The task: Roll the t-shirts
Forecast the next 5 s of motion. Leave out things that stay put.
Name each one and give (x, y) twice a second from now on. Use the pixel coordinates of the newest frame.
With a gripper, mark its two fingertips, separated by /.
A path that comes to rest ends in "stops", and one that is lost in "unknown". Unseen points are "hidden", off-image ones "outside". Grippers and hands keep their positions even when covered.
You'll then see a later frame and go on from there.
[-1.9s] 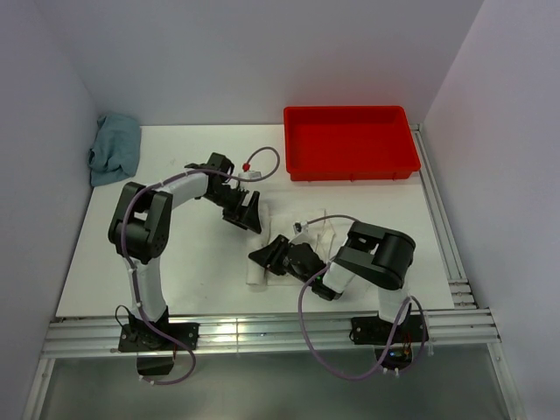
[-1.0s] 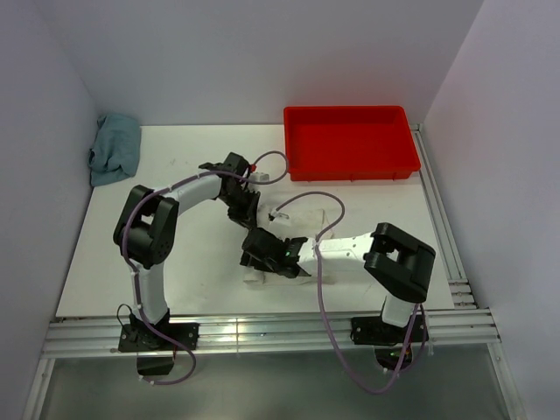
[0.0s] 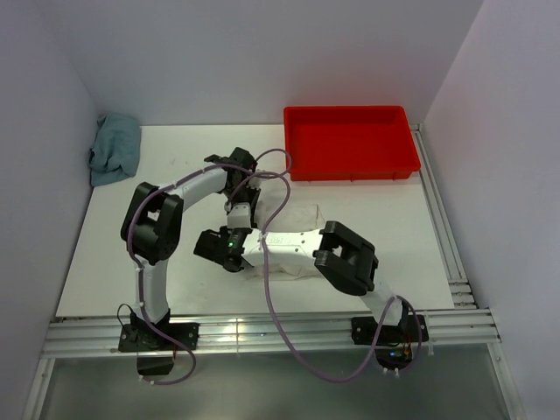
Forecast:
robot's left gripper: (250, 227)/(250, 227) (247, 224)/(256, 226) (238, 211)/(253, 214) (244, 230)/(255, 232) (250, 231)/(250, 231) (247, 231)/(247, 231) (244, 227)/(244, 227) (244, 227)/(244, 227) (234, 222)/(251, 224) (237, 214)/(250, 216) (245, 224)/(254, 225)
robot's right gripper: (239, 248)/(255, 247) (247, 252)/(259, 252) (250, 252)/(261, 255) (247, 252)/(254, 256) (247, 252)/(254, 256) (243, 263)/(262, 267) (231, 247)/(251, 247) (240, 248)/(250, 247) (248, 253)/(258, 254) (251, 252)/(257, 256) (249, 252)/(253, 256)

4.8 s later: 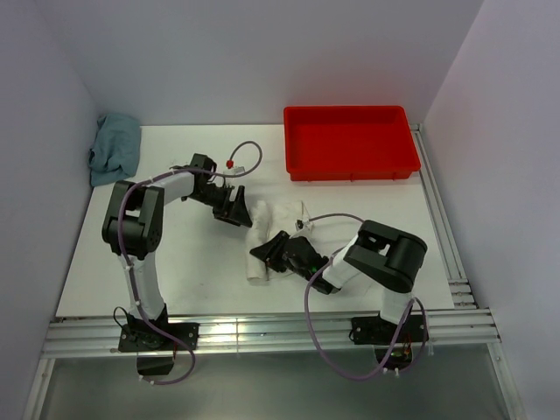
robot's left gripper: (241, 224)/(252, 225) (250, 226)/(258, 227) (254, 227)/(255, 227) (252, 224)/(253, 224) (253, 224)/(253, 224) (242, 220)/(259, 223) (243, 204)/(257, 206) (252, 223)/(262, 225) (261, 228)/(267, 229) (261, 227)/(262, 227) (254, 223)/(255, 223)
robot's right gripper: (251, 252)/(256, 256) (250, 252)/(253, 256) (250, 250)/(261, 258) (245, 245)/(263, 248) (242, 248)/(259, 249) (248, 252)/(259, 252) (255, 251)/(261, 253) (259, 253)/(263, 256) (259, 252)/(262, 256) (253, 251)/(267, 257) (247, 252)/(268, 254)

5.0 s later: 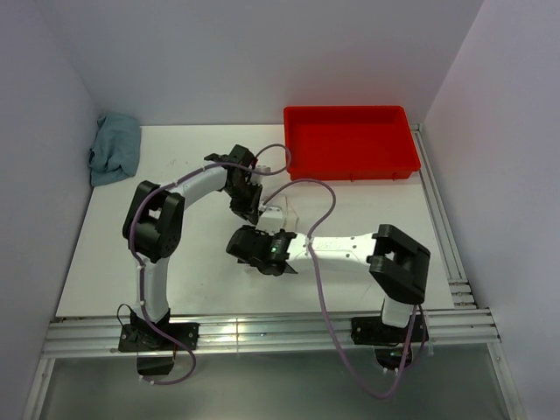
robot's left gripper: (254, 223)/(255, 223) (254, 223)/(255, 224) (255, 223)/(256, 224) (248, 221)/(260, 225) (243, 209)/(259, 212) (247, 224)/(259, 227) (257, 224)/(269, 227) (267, 224)/(269, 225) (266, 224)/(267, 224) (262, 219)/(264, 219) (263, 219)/(264, 219)
robot's right gripper: (246, 251)/(267, 253) (238, 246)/(258, 245) (244, 247)/(261, 245) (253, 250)/(262, 250) (257, 250)/(264, 251) (258, 248)/(262, 251) (261, 249)/(264, 253) (263, 250)/(265, 254) (265, 250)/(271, 257) (268, 259)/(287, 265) (252, 239)/(271, 239)

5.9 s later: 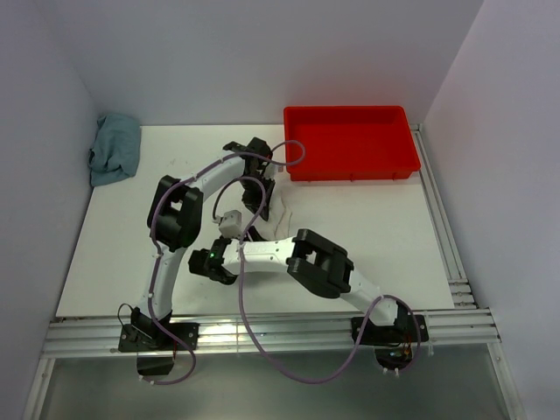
robot's left gripper: (263, 219)/(264, 219) (253, 215)/(269, 220) (248, 203)/(266, 206) (232, 199)/(247, 201) (247, 208)/(261, 210) (254, 207)/(272, 209) stops
robot's right gripper: (253, 245)/(269, 241) (268, 249)/(282, 246) (269, 253)/(281, 252) (267, 253)/(279, 252) (262, 250)/(272, 251) (262, 246)/(270, 250) (266, 244)/(283, 250) (264, 228)/(286, 232) (259, 223)/(284, 224) (261, 226)/(283, 225) (265, 226)/(276, 226)

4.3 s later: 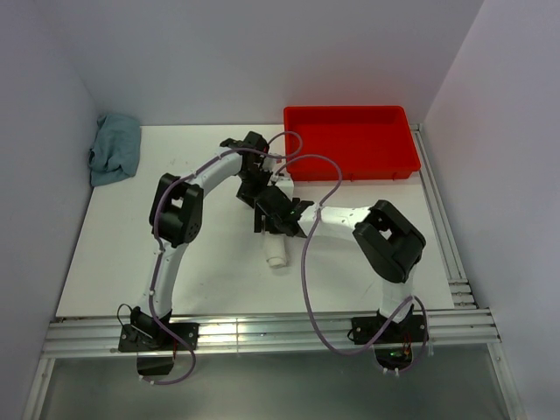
white t-shirt: (274, 228) (274, 228) (276, 228) (286, 217) (318, 135) (333, 123) (331, 128) (317, 136) (315, 141) (312, 146) (309, 148)
robot's left gripper: (255, 208)/(275, 211) (253, 207)/(275, 211) (254, 186)/(276, 189) (228, 146)/(251, 147) (214, 157)/(238, 160) (206, 160)/(230, 166) (207, 167)/(230, 173) (209, 170)/(231, 176) (213, 171)/(234, 177) (214, 174)/(235, 179) (217, 175)/(238, 179)
robot's right gripper: (260, 225)/(285, 225) (265, 226)/(276, 226) (265, 226)/(276, 226) (276, 218)/(286, 219) (320, 127)/(331, 131) (331, 111)/(341, 111) (328, 125)/(337, 123) (314, 136)/(324, 133) (311, 141)/(320, 138) (308, 147)/(317, 143) (302, 151)/(314, 146)

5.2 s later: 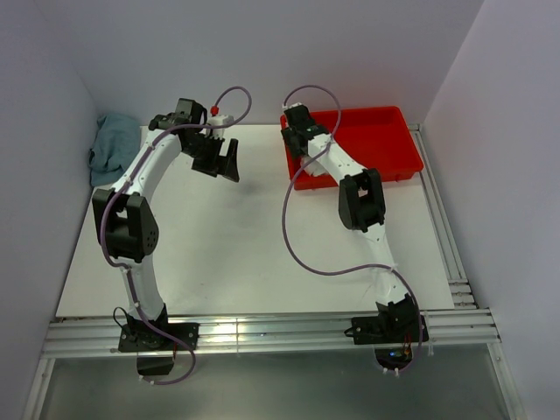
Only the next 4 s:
white t-shirt: (309, 149) (307, 149) (306, 149) (306, 149) (302, 147) (301, 147) (302, 147) (302, 145) (301, 140)
robot's left gripper: (218, 176)/(238, 180) (220, 177)/(240, 181) (221, 177)/(241, 181) (222, 181)/(241, 184) (222, 182)/(241, 185) (222, 180)/(242, 183) (213, 176)/(233, 179) (182, 190)/(204, 193) (171, 197)/(195, 202)
robot's right gripper: (298, 153)/(315, 147) (294, 143)/(314, 138) (311, 146)/(329, 147) (324, 160)/(326, 160) (308, 168)/(309, 168) (309, 163)/(317, 164) (307, 174)/(316, 175) (295, 188)/(303, 190) (302, 188)/(318, 194)

